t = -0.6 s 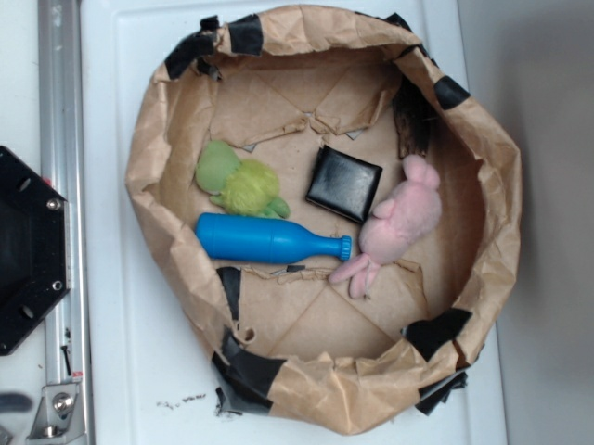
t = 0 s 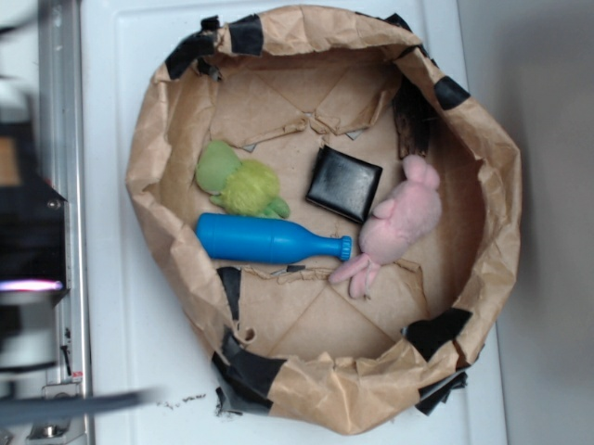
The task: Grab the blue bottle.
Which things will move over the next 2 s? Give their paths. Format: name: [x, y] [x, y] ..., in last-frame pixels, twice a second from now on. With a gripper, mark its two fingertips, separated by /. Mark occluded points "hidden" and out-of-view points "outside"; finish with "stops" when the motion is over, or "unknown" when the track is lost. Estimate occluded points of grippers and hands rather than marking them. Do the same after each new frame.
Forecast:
blue plastic bottle: [267, 239] [267, 239] [267, 245] hidden [288, 166]
pink plush bunny: [395, 224] [395, 224] [395, 224] [402, 225] [410, 224]
black robot gripper: outside [330, 261]/[334, 167] [262, 293]/[289, 208] [278, 266]/[286, 204] [302, 217]/[299, 163]

